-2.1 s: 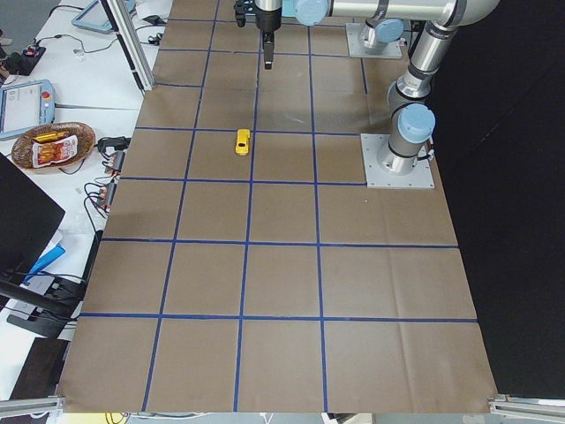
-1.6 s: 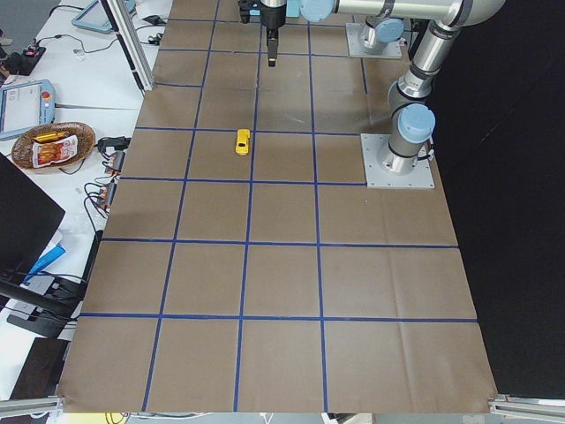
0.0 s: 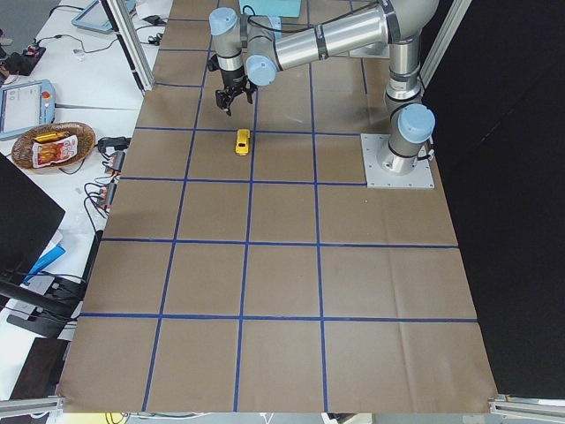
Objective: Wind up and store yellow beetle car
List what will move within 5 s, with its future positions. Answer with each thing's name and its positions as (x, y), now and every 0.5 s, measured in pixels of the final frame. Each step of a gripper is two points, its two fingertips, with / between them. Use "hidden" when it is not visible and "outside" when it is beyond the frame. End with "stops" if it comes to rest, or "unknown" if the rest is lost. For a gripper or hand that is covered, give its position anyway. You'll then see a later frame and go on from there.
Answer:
robot's left gripper: (231, 113)/(250, 102) (234, 124)/(254, 113) (237, 127)/(258, 119) (229, 135)/(251, 131) (232, 139)/(254, 138) (238, 143)/(254, 142) stops

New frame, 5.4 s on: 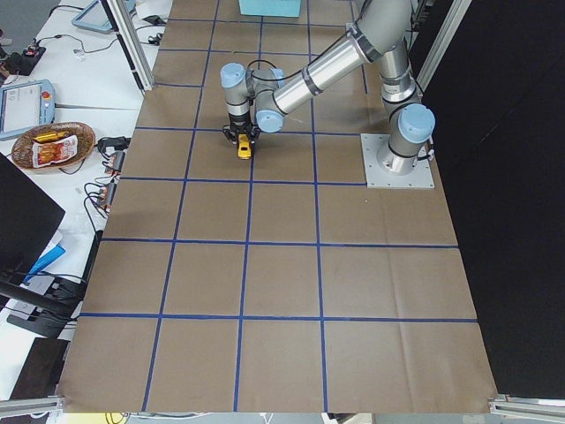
yellow beetle toy car: (244, 146) (244, 150) (243, 155) (242, 160) (242, 166) (242, 172) (242, 177) (243, 181) (243, 185) (244, 187) (245, 168)
robot's left gripper: (240, 147)/(251, 147) (239, 152)/(251, 152) (239, 155)/(250, 154) (238, 160)/(249, 160) (238, 168)/(249, 167) (238, 173)/(250, 172) (238, 176)/(250, 175) (238, 180)/(250, 180) (238, 185)/(250, 184) (239, 190)/(251, 189) (231, 186)/(255, 185)

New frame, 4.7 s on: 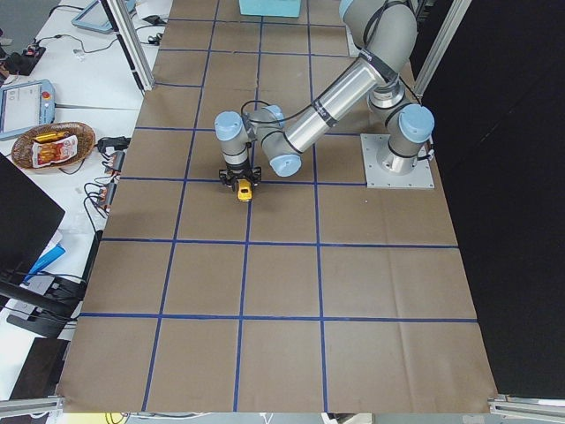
yellow beetle toy car: (245, 188) (245, 156) hidden hidden hidden (223, 2) stops
robot's left gripper: (238, 190)/(252, 189) (229, 184)/(253, 183) (222, 163)/(246, 160) (224, 120)/(243, 110) (236, 98)/(246, 82) (249, 91)/(250, 74) (248, 86)/(246, 69) (252, 79)/(250, 62) (260, 73)/(257, 57) (265, 71)/(262, 54) (269, 69)/(266, 52)

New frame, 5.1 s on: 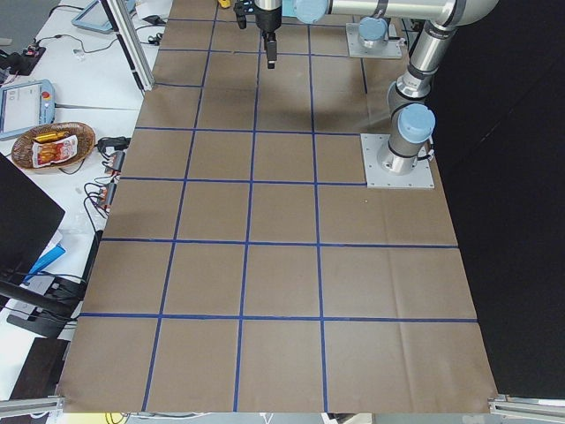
robot's right gripper: outside outside outside outside outside outside outside/(220, 2) outside/(222, 1) outside outside outside

